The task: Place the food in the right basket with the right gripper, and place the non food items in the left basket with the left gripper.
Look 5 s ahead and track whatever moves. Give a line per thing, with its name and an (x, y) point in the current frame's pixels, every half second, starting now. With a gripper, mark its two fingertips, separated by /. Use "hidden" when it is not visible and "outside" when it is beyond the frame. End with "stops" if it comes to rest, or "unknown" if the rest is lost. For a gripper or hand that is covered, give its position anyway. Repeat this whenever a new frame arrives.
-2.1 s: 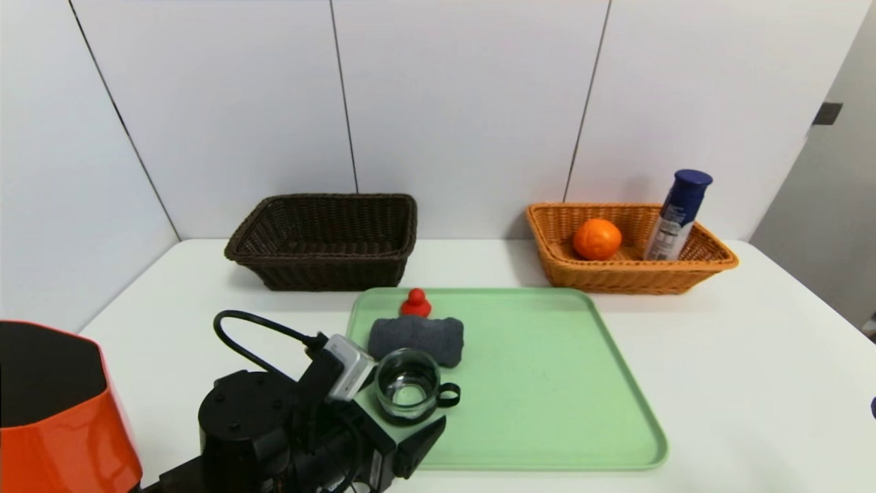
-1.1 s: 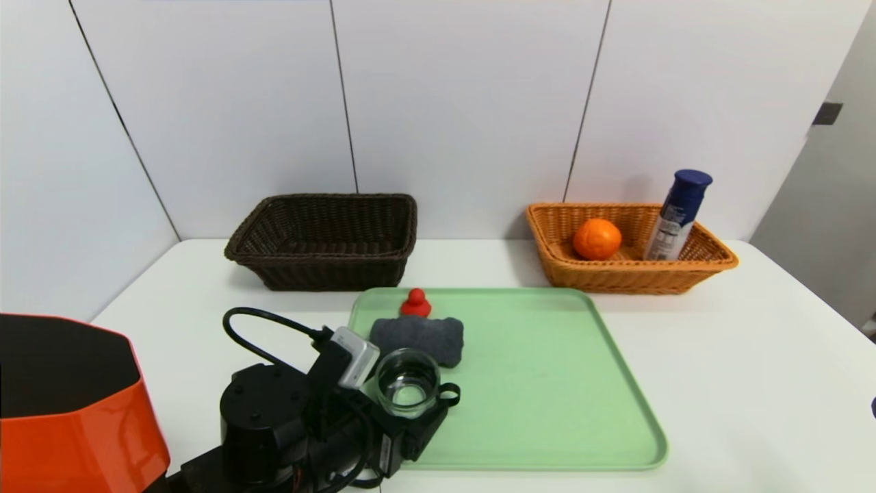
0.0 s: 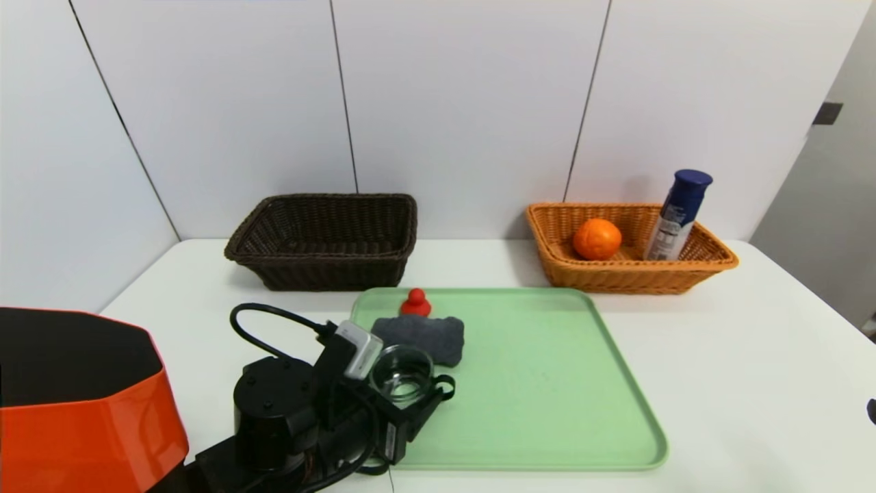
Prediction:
glass cup with black handle: (405, 379) (400, 365) (392, 345) (363, 296) (335, 246) (305, 208) (302, 207) (305, 216) (305, 220) (304, 216) (299, 203)
robot's left gripper: (396, 363)/(439, 391) (396, 365)/(437, 391) (384, 334)/(428, 360) (352, 304)/(397, 327) (328, 241)/(373, 254) (296, 200)/(338, 207) (292, 200)/(331, 205) (297, 211)/(334, 214) (297, 216)/(333, 220) (302, 208)/(337, 211) (292, 194)/(327, 199)
robot's right gripper: (873, 399)/outside (868, 400)/outside (862, 403)/outside (857, 407)/outside (855, 410)/outside (855, 407)/outside (854, 402)/outside (820, 334)/outside (763, 281)/(857, 260) (746, 287)/(836, 267) (742, 295)/(831, 277)

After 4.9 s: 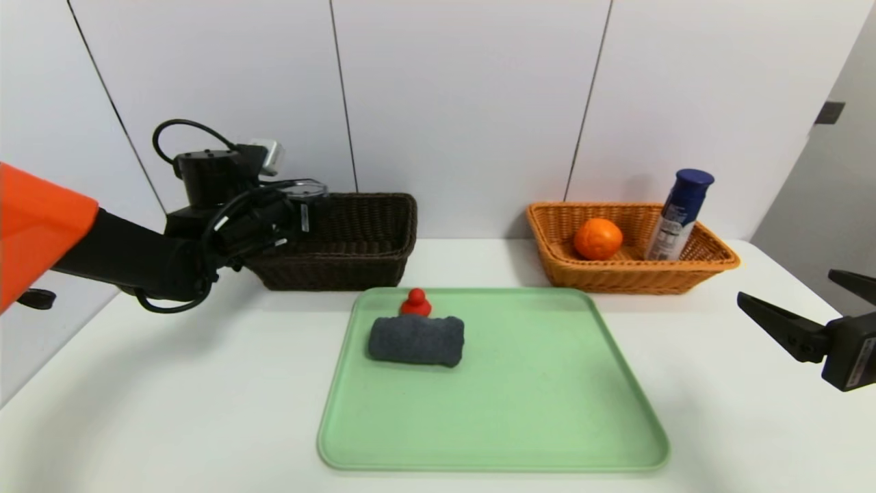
glass cup with black handle: (301, 204) (289, 198) (297, 204) (304, 217) (311, 230) (314, 234) (316, 237) (316, 237) (316, 237) hidden hidden
robot's left gripper: (295, 196)/(330, 201) (278, 191)/(313, 199) (291, 195)/(323, 204) (306, 208)/(336, 220) (310, 214)/(339, 225) (306, 214)/(339, 226) (300, 206)/(339, 221) (288, 174)/(332, 191) (318, 178)/(366, 203) (348, 207)/(383, 260) (365, 262)/(375, 340)
robot's right gripper: (742, 294)/(831, 275) (740, 298)/(828, 282) (737, 302)/(823, 285) (731, 304)/(816, 288) (726, 309)/(809, 292) (724, 305)/(806, 289) (720, 302)/(802, 286) (718, 296)/(800, 281) (715, 286)/(798, 272) (716, 276)/(799, 263) (711, 276)/(790, 263)

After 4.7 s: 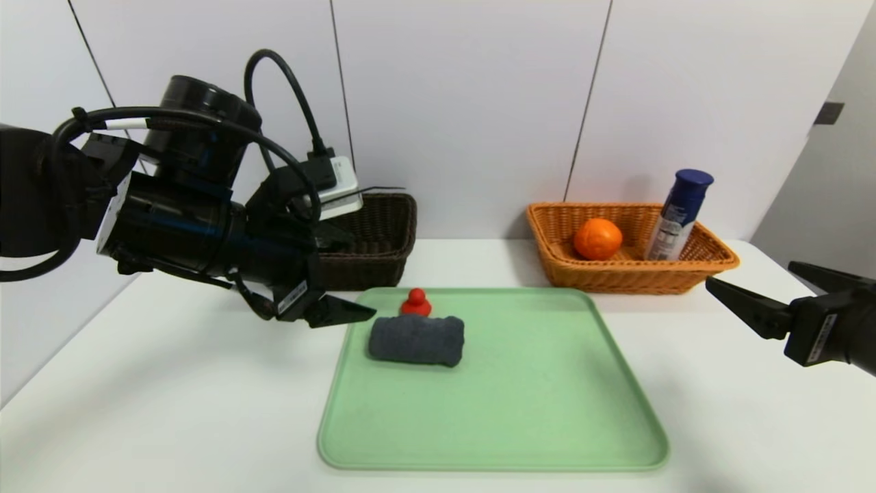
rolled grey towel: (416, 340) (416, 340) (416, 340) (416, 340) (416, 339) (415, 336) (417, 340) (414, 337) (411, 296) (398, 230) (365, 200)
robot's left gripper: (352, 240)/(373, 307) (391, 258)/(398, 334) (427, 285)/(433, 355) (429, 307)/(433, 374) (424, 318)/(428, 384) (420, 318)/(425, 382) (420, 324)/(423, 358) (418, 334)/(419, 338) (414, 305)/(415, 309) (393, 221)/(395, 224) (353, 187)/(356, 189)
robot's right gripper: (712, 278)/(792, 265) (707, 278)/(783, 264) (702, 263)/(774, 250) (694, 265)/(765, 252) (688, 266)/(758, 254) (682, 267)/(751, 254) (680, 268)/(749, 254) (680, 269)/(748, 255) (679, 270)/(748, 255) (680, 268)/(749, 253) (681, 261)/(750, 247)

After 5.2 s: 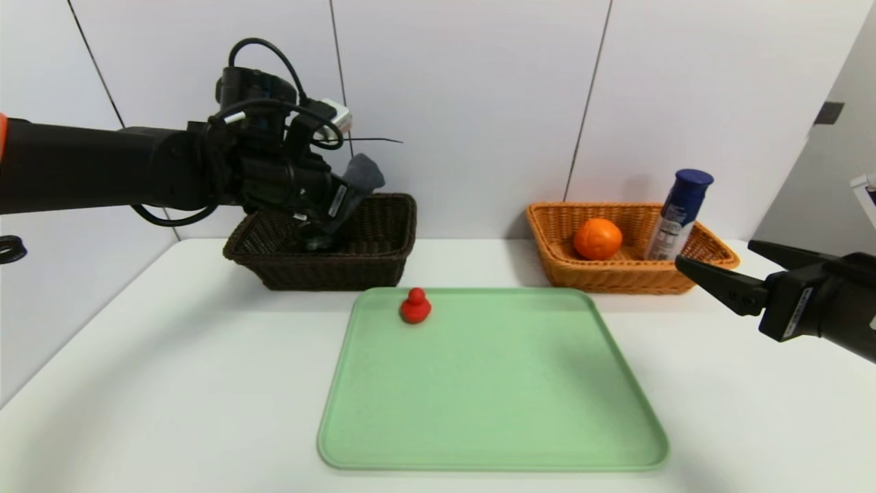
rolled grey towel: (352, 188) (361, 194) (369, 210) (372, 219) (374, 227) (375, 231) (375, 232) (375, 233) (375, 233) (375, 233) hidden
robot's left gripper: (350, 189)/(353, 191) (360, 192)/(363, 194) (366, 210)/(369, 211) (367, 218)/(370, 220) (358, 213)/(381, 228) (351, 205)/(385, 227) (344, 186)/(385, 211) (337, 168)/(383, 194) (351, 192)/(405, 217) (371, 237)/(423, 279) (383, 285)/(419, 345)

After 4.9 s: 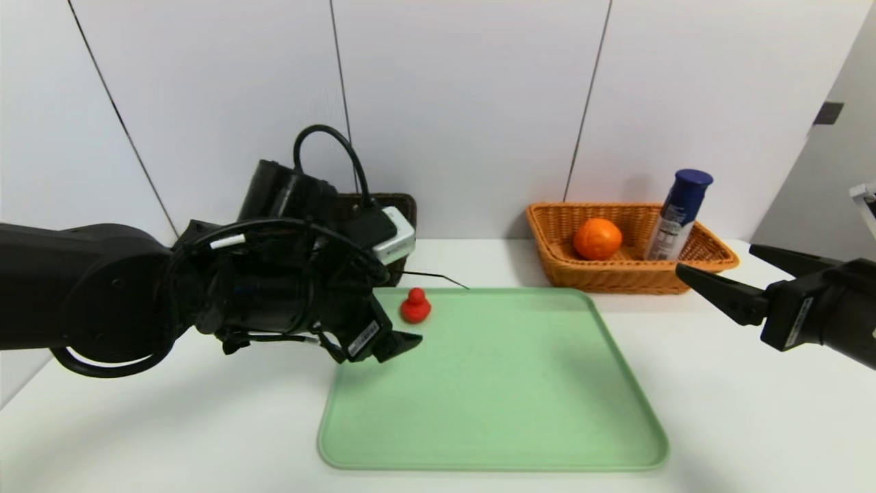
robot's left gripper: (379, 276)/(419, 333) (402, 300)/(434, 359) (406, 299)/(436, 350) (397, 282)/(434, 320) (400, 277)/(440, 309) (403, 280)/(444, 311) (406, 284)/(446, 314) (403, 290)/(442, 319) (409, 295)/(427, 309) (409, 290)/(424, 302) (406, 282)/(421, 293)
robot's right gripper: (683, 264)/(754, 248) (687, 267)/(758, 250) (685, 273)/(756, 256) (682, 280)/(752, 262) (678, 282)/(747, 263) (675, 282)/(744, 263) (673, 281)/(742, 263) (671, 281)/(739, 263) (665, 277)/(733, 259) (661, 278)/(728, 260) (655, 275)/(721, 258)

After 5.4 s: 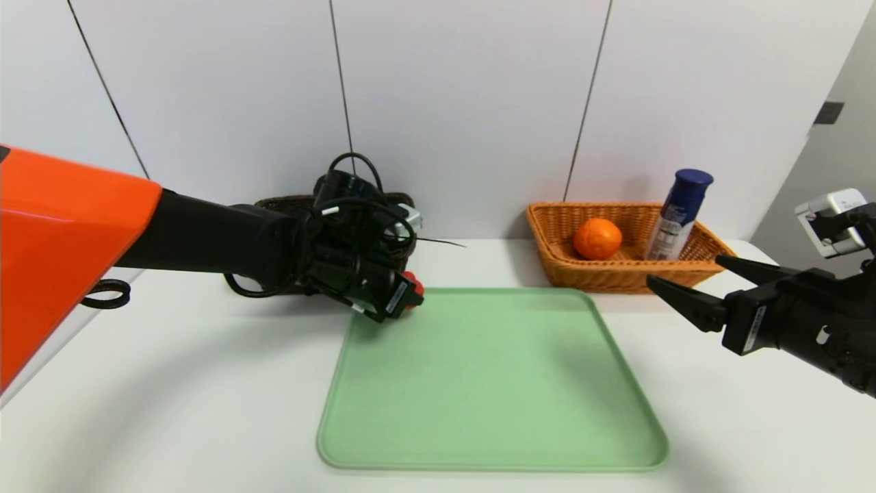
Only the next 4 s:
red toy duck: (408, 290) (407, 276) (365, 222) (318, 201) (281, 208) (273, 215) (275, 220) (280, 238) (283, 248)
robot's left gripper: (406, 285)/(421, 296) (405, 281)/(420, 291) (371, 221)/(387, 228) (298, 183)/(315, 188) (271, 202)/(287, 207) (271, 213)/(287, 218) (274, 219)/(289, 225) (274, 219)/(290, 225) (263, 212)/(297, 223)
robot's right gripper: (654, 276)/(720, 258) (654, 274)/(721, 256) (654, 272)/(721, 254) (655, 274)/(722, 255) (656, 276)/(723, 257) (650, 279)/(716, 259) (650, 279)/(716, 259) (656, 257)/(724, 241) (657, 258)/(725, 242)

